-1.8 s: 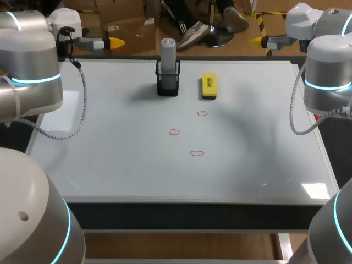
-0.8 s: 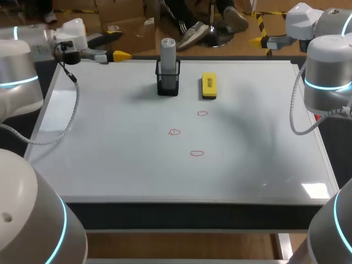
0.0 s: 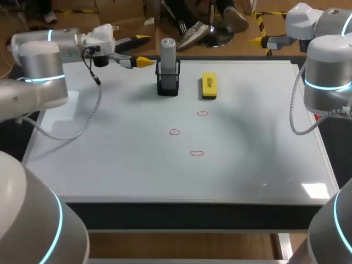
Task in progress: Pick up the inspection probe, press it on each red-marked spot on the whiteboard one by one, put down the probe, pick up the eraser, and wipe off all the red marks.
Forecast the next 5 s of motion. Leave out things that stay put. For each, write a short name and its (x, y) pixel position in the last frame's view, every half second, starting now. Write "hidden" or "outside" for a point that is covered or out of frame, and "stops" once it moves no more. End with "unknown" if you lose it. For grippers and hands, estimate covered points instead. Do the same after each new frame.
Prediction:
grey cylindrical inspection probe: (168, 65) (168, 65) (168, 65) (169, 63) (168, 61) (166, 55) (162, 47) (146, 43) (130, 39) (113, 38) (101, 46)
robot's left gripper: (152, 48) (166, 49) (172, 49) (174, 49) (172, 50) (170, 44) (169, 33) (167, 19) (144, 13) (115, 24) (102, 34)

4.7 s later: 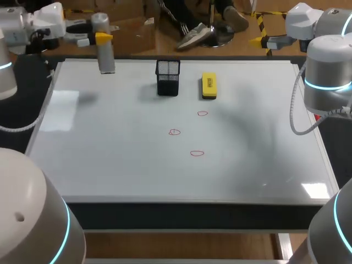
robot's right gripper: (267, 30) (267, 30) (261, 36) (247, 46) (239, 50) (241, 48) (227, 51) (221, 64) (218, 72) (218, 76) (217, 77)

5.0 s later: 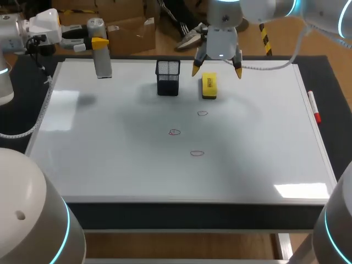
grey cylindrical inspection probe: (100, 48) (100, 48) (100, 48) (100, 48) (100, 48) (100, 48) (100, 48) (100, 48) (100, 48) (106, 55) (121, 71)
yellow whiteboard eraser: (209, 86) (209, 86) (211, 84) (213, 83) (215, 81) (241, 92) (268, 104) (281, 109) (284, 111) stops
robot's left gripper: (102, 34) (102, 34) (102, 34) (102, 34) (102, 34) (102, 34) (102, 34) (102, 34) (102, 34) (105, 37) (120, 57)
robot's right gripper: (217, 77) (211, 81) (209, 83) (210, 84) (216, 80) (243, 84) (271, 102) (287, 110) stops

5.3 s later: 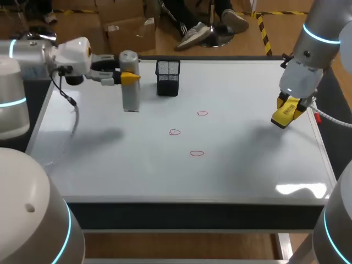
grey cylindrical inspection probe: (130, 81) (149, 97) (165, 106) (172, 107) (173, 108) (174, 109) (170, 107) (149, 107) (123, 112) (98, 121) (83, 127)
robot's left gripper: (135, 67) (156, 86) (170, 93) (177, 94) (177, 96) (179, 98) (176, 95) (153, 94) (124, 97) (97, 107) (84, 113)

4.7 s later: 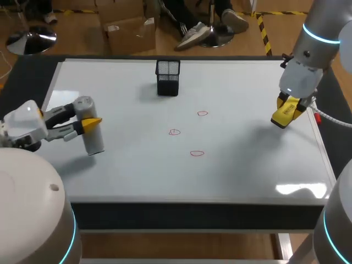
grey cylindrical inspection probe: (89, 125) (81, 128) stops
yellow whiteboard eraser: (287, 112) (283, 113) (258, 115) (215, 115) (179, 118) (162, 123) (162, 126) (163, 129) (169, 129) (181, 130) (189, 129)
robot's left gripper: (90, 111) (82, 113) stops
robot's right gripper: (288, 112) (288, 112) (261, 115) (215, 114) (181, 117) (163, 122) (163, 125) (164, 127) (171, 129) (183, 130) (191, 128)

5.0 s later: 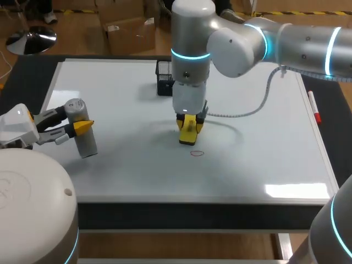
grey cylindrical inspection probe: (81, 128) (81, 128) (81, 128) (81, 128) (81, 128) (92, 124) (118, 115) (150, 104) (180, 96) (198, 93) (205, 92)
yellow whiteboard eraser: (189, 129) (213, 119) (252, 118) (281, 127) (288, 130) (290, 131) stops
robot's left gripper: (83, 113) (83, 113) (83, 113) (83, 113) (83, 113) (90, 112) (119, 99) (155, 88) (186, 82) (206, 80) (212, 78)
robot's right gripper: (191, 128) (213, 118) (255, 118) (285, 128) (292, 131) stops

